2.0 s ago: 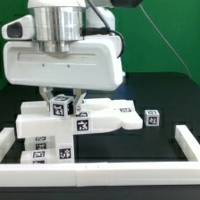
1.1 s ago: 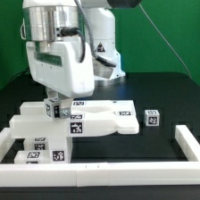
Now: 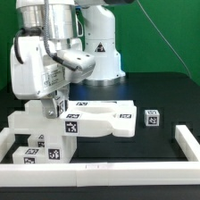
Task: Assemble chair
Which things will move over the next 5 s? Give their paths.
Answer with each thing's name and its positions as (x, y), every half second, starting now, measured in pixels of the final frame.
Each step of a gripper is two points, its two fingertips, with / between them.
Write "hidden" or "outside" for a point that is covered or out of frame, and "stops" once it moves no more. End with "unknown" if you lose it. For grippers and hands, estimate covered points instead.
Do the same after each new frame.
white chair assembly: (69, 126) (73, 127) (75, 127) stops
gripper: (60, 112)/(54, 116) (64, 113)/(55, 117) (69, 111)/(49, 121) (96, 81)/(79, 88) (99, 82)/(83, 88) (133, 72)/(127, 79) (132, 72)/(140, 79) (153, 69)/(175, 75) (147, 77)/(178, 78) (144, 89)/(176, 88) (139, 101)/(169, 99)

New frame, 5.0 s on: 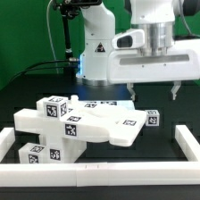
white tagged cube nut: (152, 118) (152, 118) (152, 118) (153, 118) (154, 118) (141, 98) (128, 83) (102, 69) (83, 65) (78, 71) (76, 80)
gripper: (139, 101)/(169, 99) (139, 119)/(167, 120) (141, 119)/(169, 120) (144, 118)/(165, 118) (149, 118)/(161, 118) (135, 98)/(147, 98) (121, 83)/(135, 82) (91, 70)/(106, 68) (70, 64)/(86, 63) (62, 87)/(77, 86) (65, 88)/(80, 88)

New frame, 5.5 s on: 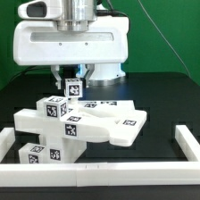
white tagged cube nut: (56, 107) (52, 106) (51, 106) (51, 106) (51, 106) (51, 106) (49, 106) (46, 107) stops
white tagged cube nut: (74, 88) (77, 91) (76, 92) stops
gripper: (64, 88)/(80, 88) (69, 91)/(84, 90) (66, 92)/(85, 91) (58, 92)/(92, 91) (56, 91)/(90, 87) (64, 91)/(83, 89) (66, 90)/(81, 89) (69, 90)/(82, 91) (73, 90)/(82, 92) (64, 90)/(87, 92) (57, 92)/(92, 91)

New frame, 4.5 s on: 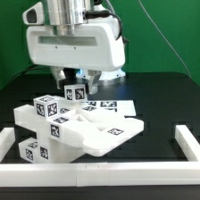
white tagged cube nut: (46, 107) (46, 107) (46, 107) (45, 106) (45, 107) (44, 106) (44, 106) (44, 106) (45, 106) (44, 106) (42, 105)
gripper: (64, 90)/(87, 92) (57, 92)/(92, 91) (59, 96)/(87, 93) (66, 95)/(81, 95) (67, 95)/(80, 96) (68, 94)/(81, 97) (58, 93)/(91, 94) (59, 95)/(94, 93) (67, 96)/(87, 95) (69, 96)/(83, 96) (72, 95)/(81, 97)

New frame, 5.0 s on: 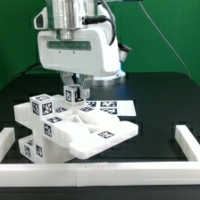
white tagged cube nut: (42, 105) (42, 105) (42, 105) (42, 105) (42, 104) (41, 103) (41, 103) (41, 103) (41, 103) (42, 102) (42, 101)
white tagged cube nut: (75, 94) (75, 94) (75, 94) (75, 95) (75, 95) (76, 95) (77, 95) (78, 95) stops
gripper: (72, 95)/(81, 97) (58, 96)/(90, 97) (57, 97)/(92, 95) (67, 96)/(82, 96) (70, 96)/(82, 97) (72, 96)/(82, 98) (62, 96)/(96, 96) (59, 96)/(92, 92) (68, 95)/(83, 94) (69, 95)/(84, 95) (74, 94)/(85, 96)

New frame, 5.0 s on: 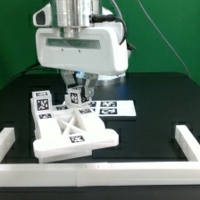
white chair assembly: (69, 129) (69, 129) (69, 129) (69, 129) (67, 130) (66, 130) stops
gripper: (74, 94)/(85, 96) (64, 95)/(96, 96) (62, 97)/(97, 95) (63, 97)/(95, 95) (72, 96)/(87, 96) (75, 96)/(88, 97) (83, 96)/(90, 98) (85, 97)/(89, 99) (76, 97)/(101, 100) (66, 97)/(99, 98) (67, 98)/(97, 96)

